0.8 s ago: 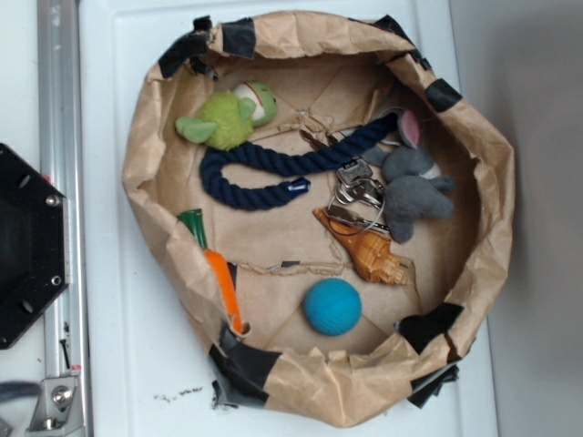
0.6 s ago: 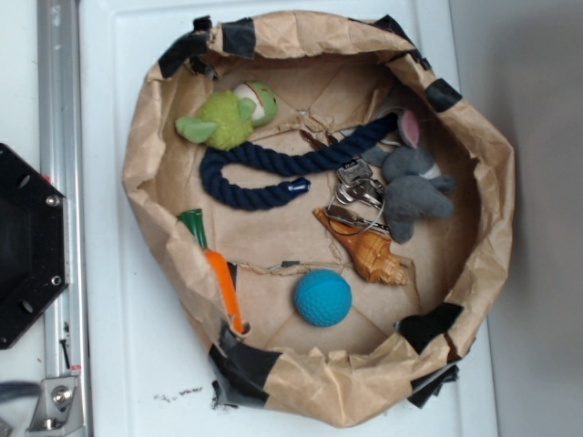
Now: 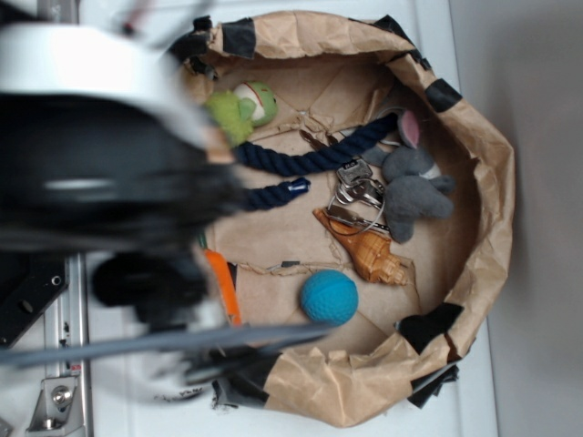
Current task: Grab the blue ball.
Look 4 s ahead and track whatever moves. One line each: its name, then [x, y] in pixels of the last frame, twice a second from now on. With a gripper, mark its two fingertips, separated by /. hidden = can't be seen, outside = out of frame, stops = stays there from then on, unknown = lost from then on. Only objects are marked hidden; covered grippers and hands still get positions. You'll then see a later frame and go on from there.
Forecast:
blue ball: [329, 298] [333, 304] [342, 314] [352, 324] [348, 325] [340, 324] [335, 313] [333, 312] hidden
black robot gripper: [178, 351]/[159, 255] [338, 298]/[298, 209] [352, 322]/[308, 230] [366, 346]/[319, 251] [370, 348]/[317, 250] [371, 346]/[312, 245] [369, 357]/[308, 255] [364, 354]/[317, 272] [318, 330]/[292, 252]

